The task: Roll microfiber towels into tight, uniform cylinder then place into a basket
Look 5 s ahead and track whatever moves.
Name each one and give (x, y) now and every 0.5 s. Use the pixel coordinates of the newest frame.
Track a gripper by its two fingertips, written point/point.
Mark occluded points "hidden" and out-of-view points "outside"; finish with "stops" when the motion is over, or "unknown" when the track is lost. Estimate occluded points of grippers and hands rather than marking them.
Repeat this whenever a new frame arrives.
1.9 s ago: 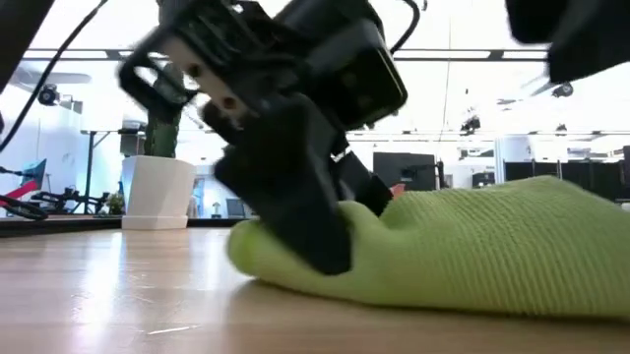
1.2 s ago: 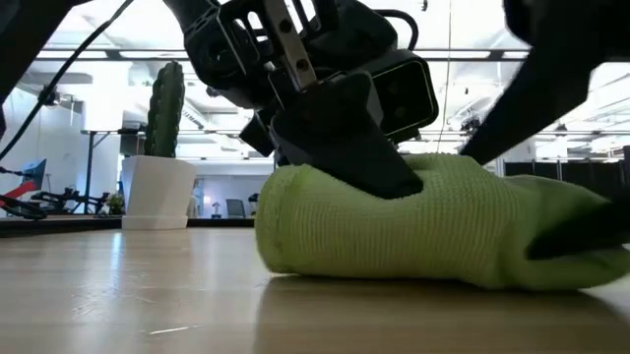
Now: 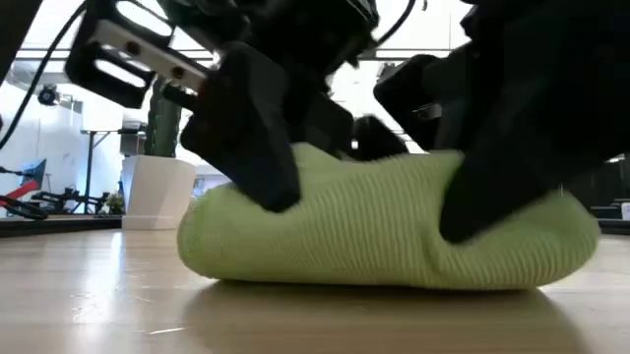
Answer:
green microfiber towel: (388, 221) (392, 242) (447, 241) (454, 233) (459, 231) (470, 233) (480, 236) (488, 242) (496, 248) (503, 243) (507, 242)
robot's left gripper: (265, 217)/(261, 216) (257, 234)/(254, 233) (238, 211)/(235, 211) (251, 49)/(247, 49) (394, 144)/(392, 145) (425, 208)/(424, 210) (429, 139)/(428, 140) (419, 209)/(418, 210) (430, 332)/(428, 334) (420, 345)/(419, 346) (441, 303)/(440, 305)
robot's right gripper: (537, 282)/(529, 279) (539, 301)/(533, 301) (605, 302)/(599, 302) (542, 279)/(538, 281) (528, 275)/(525, 277) (537, 282)/(534, 283) (547, 285)/(544, 287) (558, 289)/(554, 290) (577, 284)/(564, 287) outside/(564, 205) outside

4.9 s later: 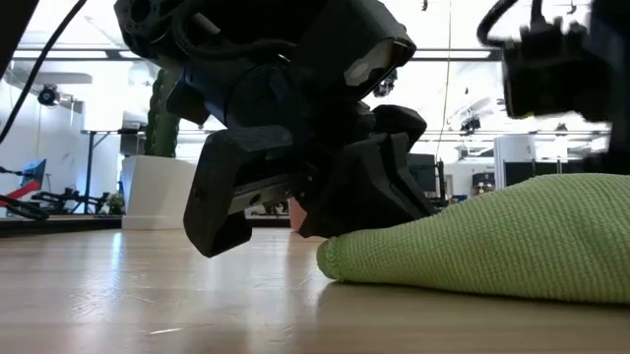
green microfiber towel: (507, 242) (507, 242) (503, 245) (471, 247) (411, 172) (361, 130) (349, 170) (353, 196) (355, 199) stops
robot's left gripper: (439, 313)/(438, 315) (445, 294)/(445, 295) (447, 292)/(446, 293) (409, 255)/(409, 256) (291, 111)/(290, 111) (225, 46)/(225, 45) (264, 26)/(264, 26) (279, 70)/(279, 70) (281, 86)/(281, 86) stops
robot's right gripper: (620, 145)/(600, 241) (621, 170)/(615, 310) (572, 264)/(557, 320) (518, 331)/(510, 330) (471, 194)/(469, 196) (361, 127)/(360, 128) (356, 169)/(356, 169) (362, 217)/(361, 217) (363, 198)/(357, 198) (355, 210)/(351, 211) (359, 202)/(354, 203)

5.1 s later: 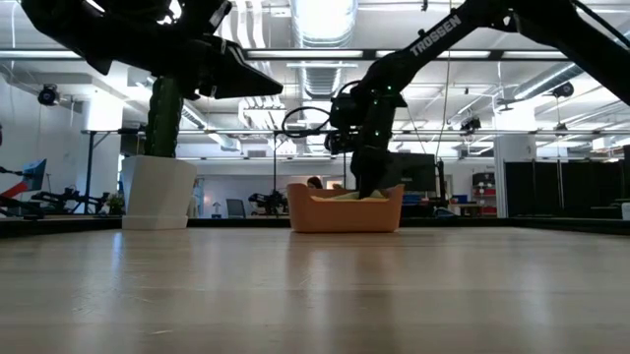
green microfiber towel: (355, 202) (355, 201) (348, 199) (340, 198) (337, 197) (341, 197) (418, 200) (470, 202) (483, 202) (493, 202) (493, 202)
orange basket: (345, 208) (345, 208) (338, 207) (330, 205) (328, 205) (332, 205) (408, 207) (459, 208) (473, 208) (484, 208) (484, 208)
robot's left gripper: (281, 87)/(281, 87) (279, 91)/(279, 91) (278, 94)/(278, 94) (278, 94)/(278, 94) (278, 94)/(278, 94) (278, 94)/(278, 94) (278, 94)/(278, 94) (276, 99)/(276, 99) stops
robot's right gripper: (360, 203)/(357, 203) (362, 183)/(361, 184) (354, 196)/(354, 194) (354, 198)/(354, 198) (350, 191)/(350, 191) (352, 185)/(352, 185) (420, 194)/(420, 194) (475, 199)/(475, 199) (485, 196)/(485, 196) (483, 199)/(481, 198) (478, 167)/(476, 158)

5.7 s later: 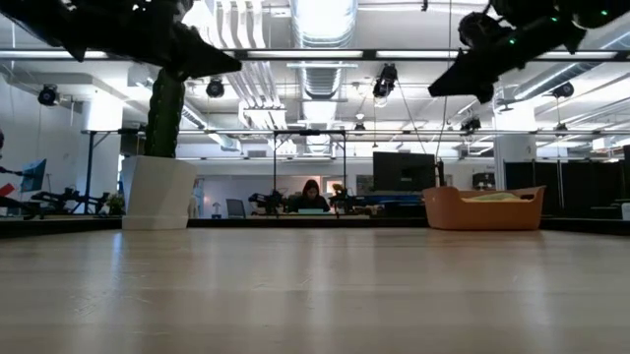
robot's left gripper: (244, 64)/(244, 64) (190, 102)/(190, 102) (171, 112)/(171, 112) (173, 119)/(173, 119) (176, 123)/(176, 123) (175, 129)/(175, 129) (169, 108)/(169, 108) (171, 118)/(171, 118) (173, 124)/(173, 124) (173, 130)/(173, 130) (173, 132)/(173, 132)
robot's right gripper: (425, 90)/(426, 93) (450, 117)/(450, 117) (461, 133)/(461, 133) (461, 120)/(461, 120) (461, 109)/(461, 109) (471, 109)/(471, 109) (495, 76)/(495, 76) (493, 84)/(493, 84) stops

